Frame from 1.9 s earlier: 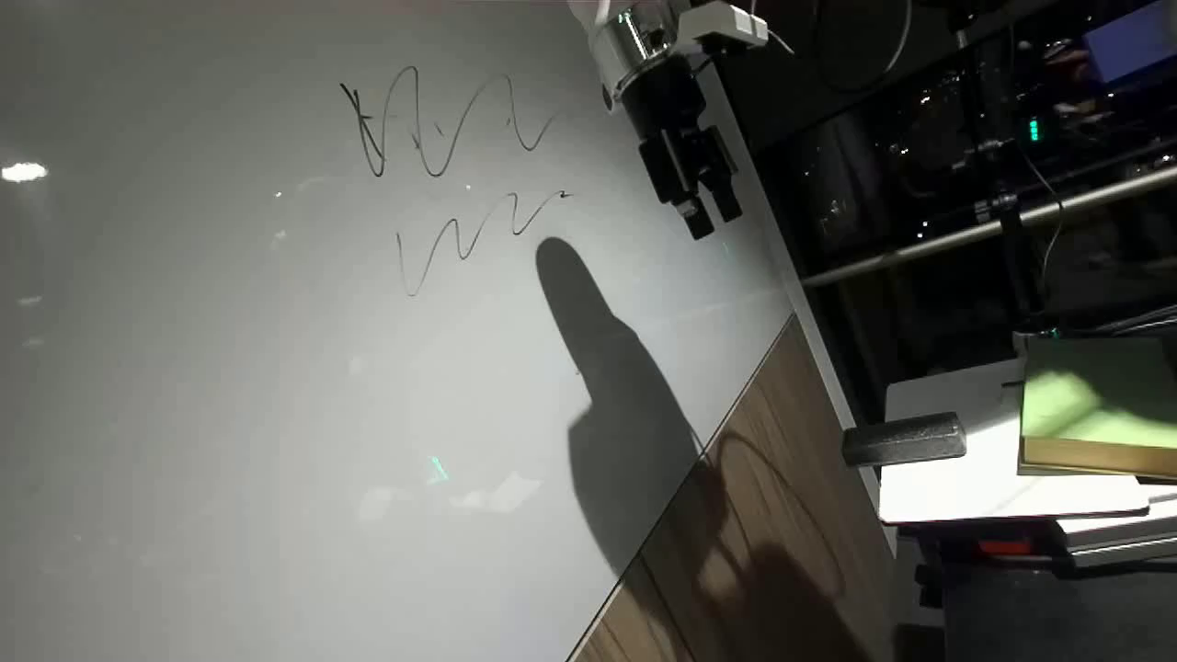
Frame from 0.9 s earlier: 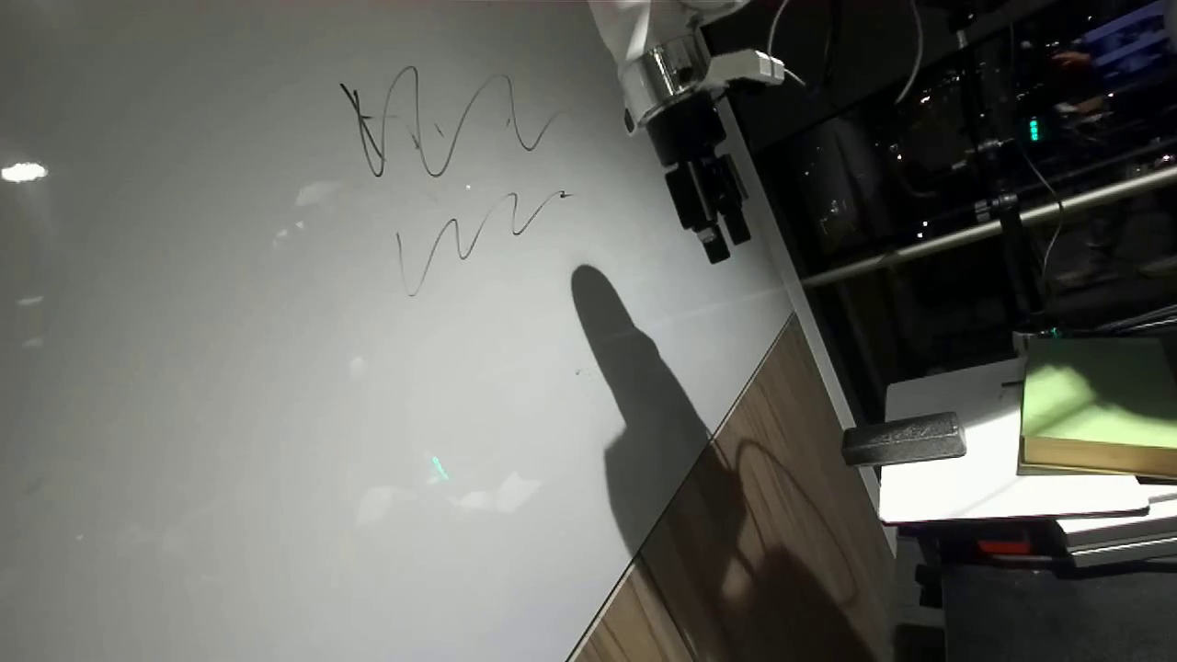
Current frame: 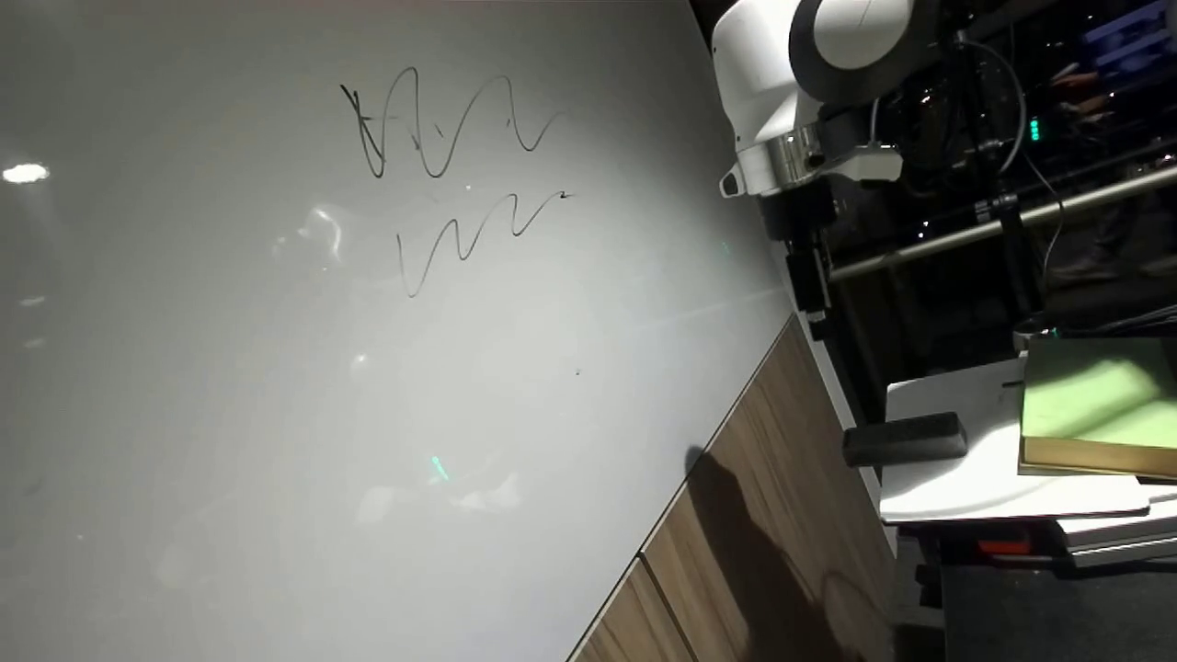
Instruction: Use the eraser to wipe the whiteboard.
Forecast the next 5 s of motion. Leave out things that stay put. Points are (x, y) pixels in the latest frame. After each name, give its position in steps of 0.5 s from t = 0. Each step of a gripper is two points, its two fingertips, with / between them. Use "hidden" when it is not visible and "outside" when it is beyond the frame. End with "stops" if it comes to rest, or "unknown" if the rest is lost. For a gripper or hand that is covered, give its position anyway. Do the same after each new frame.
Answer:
black whiteboard eraser: (905, 440) (905, 440) (905, 440) (905, 440) (905, 440) (905, 440) (903, 440) (889, 443) (755, 368) (619, 285) (531, 218)
gripper: (825, 309)/(824, 336) (875, 365)/(873, 404) (898, 386)/(895, 428) (894, 411)/(891, 453) (885, 412)/(882, 453) (891, 413)/(890, 455) (898, 423)/(898, 456) (883, 432)/(883, 456) (790, 393)/(785, 413) (614, 266)/(596, 275) (546, 217)/(524, 225)

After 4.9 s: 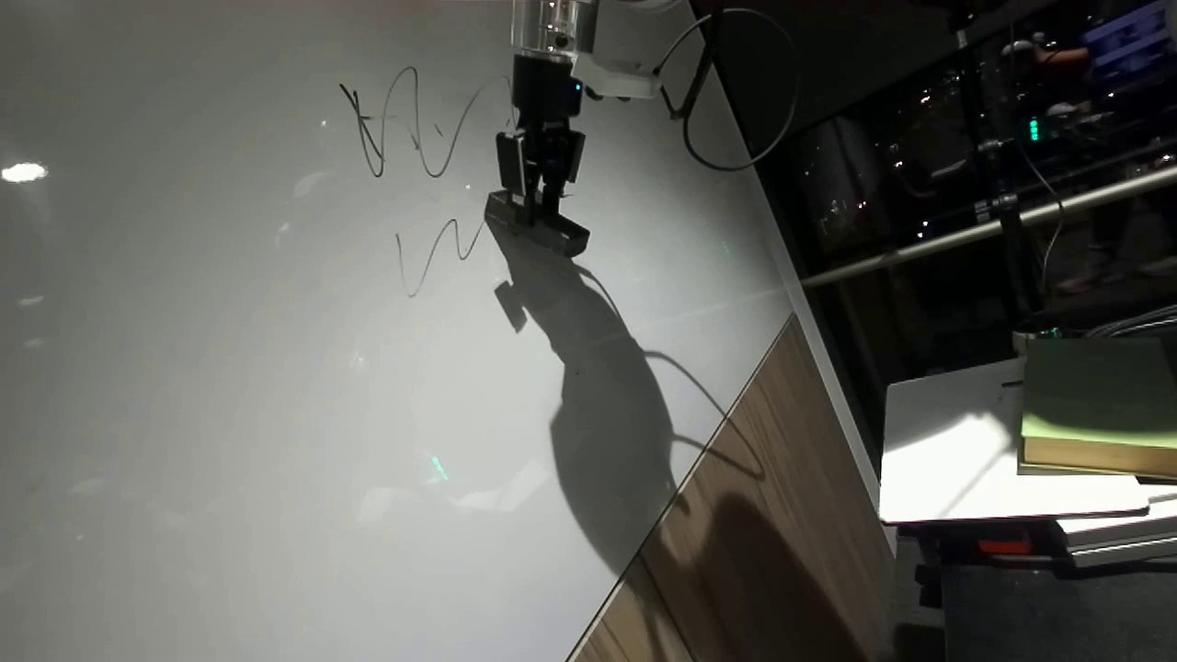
black whiteboard eraser: (537, 224) (516, 200) (521, 171) (527, 141) (558, 132) (611, 143) (608, 140) (564, 112) (480, 73) (356, 44) (319, 60)
gripper: (548, 216)/(526, 224) (530, 195)/(506, 203) (509, 121)/(483, 125) (524, 114)/(499, 119) (578, 133)/(557, 143) (631, 147)/(612, 159) (627, 144)/(608, 157) (588, 117)/(568, 129) (497, 67)/(470, 74) (372, 29)/(331, 29) (337, 50)/(292, 48)

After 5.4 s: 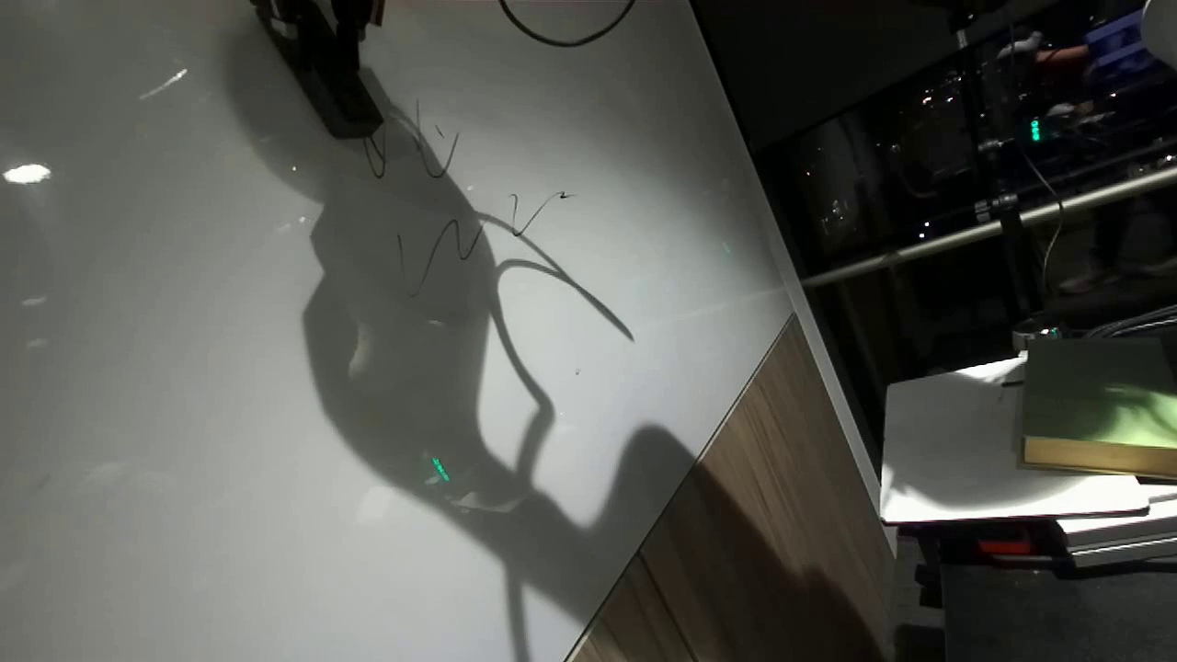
black whiteboard eraser: (327, 77) (407, 112) (450, 130) (461, 153) (411, 183) (358, 191) (363, 203) (383, 215) (398, 232) (400, 245) (409, 257)
gripper: (350, 69)/(307, 69) (429, 105)/(396, 110) (491, 133)/(464, 143) (485, 145)/(459, 156) (427, 175)/(395, 187) (372, 177)/(333, 188) (365, 180)/(325, 191) (397, 187)/(362, 199) (412, 217)/(378, 233) (414, 229)/(381, 246) (421, 241)/(388, 259)

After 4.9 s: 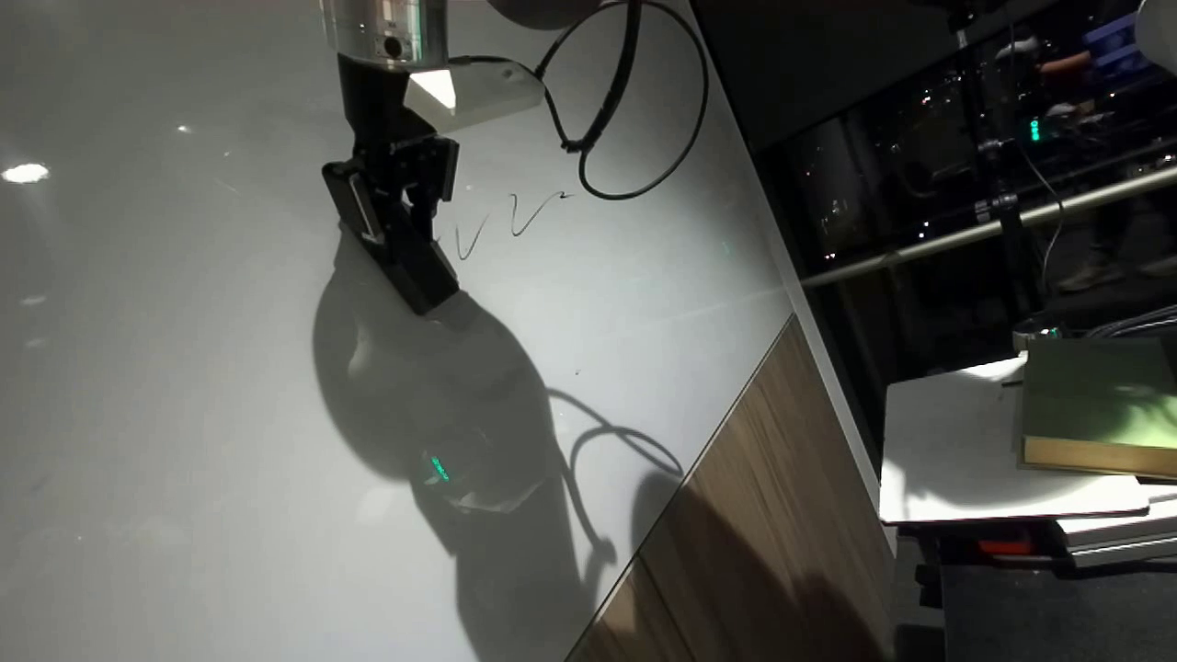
black whiteboard eraser: (403, 256) (425, 260) (475, 254) (536, 238) (596, 219) (621, 194) (577, 184) (532, 187) (480, 184) (427, 193) (399, 220)
gripper: (419, 240)/(386, 258) (435, 245)/(404, 263) (488, 241)/(462, 260) (551, 231)/(530, 250) (609, 214)/(590, 232) (638, 193)/(620, 209) (594, 183)/(572, 199) (546, 183)/(522, 199) (507, 177)/(480, 192) (439, 178)/(406, 190) (425, 215)/(390, 229)

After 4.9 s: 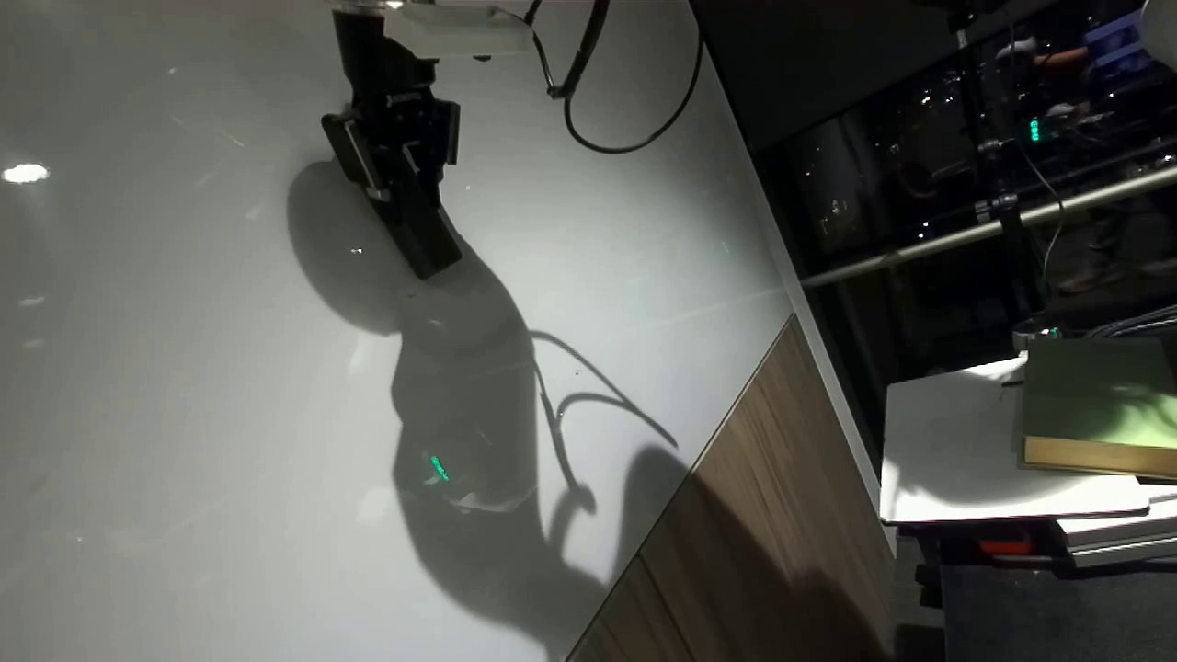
black whiteboard eraser: (406, 215) (380, 235) (344, 212) (320, 171) (369, 230) (475, 297) (618, 322) (756, 337) (855, 351) (896, 368) (899, 384)
gripper: (429, 205)/(395, 219) (400, 238)/(361, 252) (370, 209)/(327, 220) (338, 151)/(291, 157) (391, 228)/(352, 242) (462, 284)/(435, 304) (636, 301)/(628, 324) (773, 321)/(776, 343) (852, 335)/(860, 357) (891, 347)/(904, 370) (893, 370)/(901, 394)

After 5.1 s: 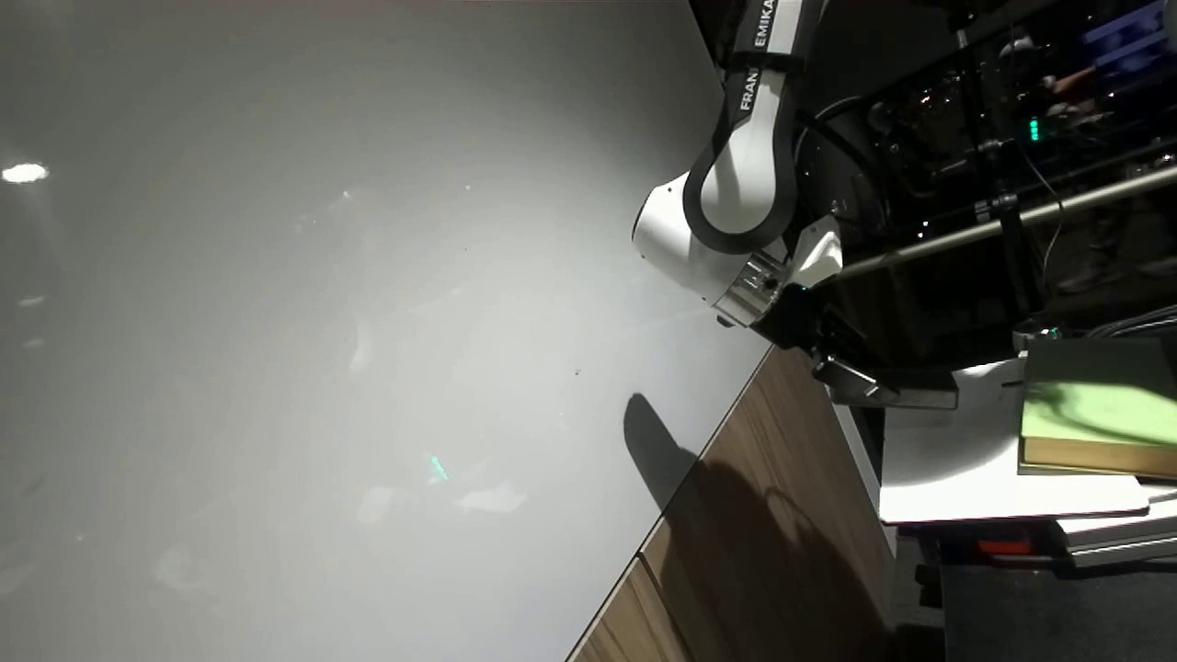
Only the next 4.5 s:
black whiteboard eraser: (894, 388) (894, 400) (905, 412) (911, 419) (912, 432) stops
gripper: (887, 373)/(893, 397) (890, 385)/(892, 409) (900, 397)/(901, 421) (907, 396)/(909, 426) (897, 383)/(901, 425) (819, 340)/(821, 369) (718, 260)/(711, 279) (672, 220)/(658, 234) (674, 208)/(657, 222) (675, 208)/(657, 221)

